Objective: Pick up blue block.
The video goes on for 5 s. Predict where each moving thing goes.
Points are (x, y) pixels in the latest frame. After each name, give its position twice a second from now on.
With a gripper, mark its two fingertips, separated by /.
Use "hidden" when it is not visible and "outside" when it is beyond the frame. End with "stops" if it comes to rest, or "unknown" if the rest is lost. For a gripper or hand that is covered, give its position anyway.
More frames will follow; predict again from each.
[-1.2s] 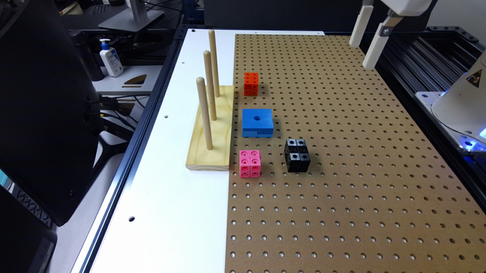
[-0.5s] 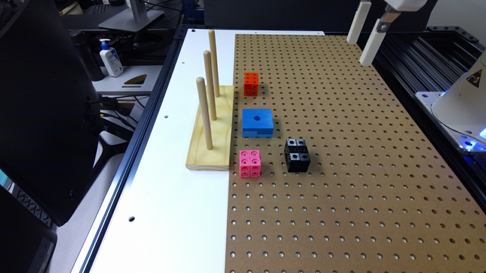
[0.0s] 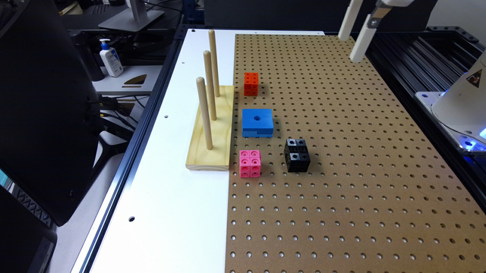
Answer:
white robot gripper: (355, 61)/(342, 39) (330, 66)/(320, 43) (318, 69)/(309, 46) (305, 72)/(297, 49) (297, 74)/(290, 50) (286, 79)/(281, 54) (278, 91)/(273, 66) (270, 102)/(266, 77) (260, 112)/(257, 87) (255, 122)/(252, 96) (257, 125)/(254, 99)

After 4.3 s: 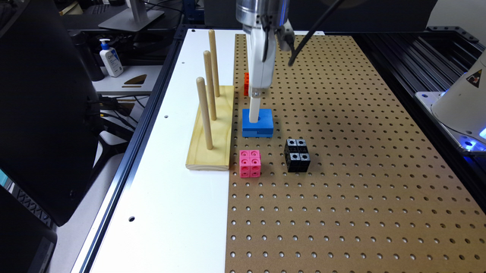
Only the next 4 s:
blue block: (257, 123) (257, 123) (257, 123) (257, 123) (257, 123) (257, 123) (257, 123) (258, 107) (262, 82)
white robot gripper: (254, 121)/(251, 95) (256, 124)/(253, 98) (258, 127)/(255, 100) (260, 130)/(257, 103) (256, 134)/(254, 108) (252, 138)/(251, 113) (251, 139)/(251, 114) (251, 124)/(251, 99) (255, 100)/(254, 74)

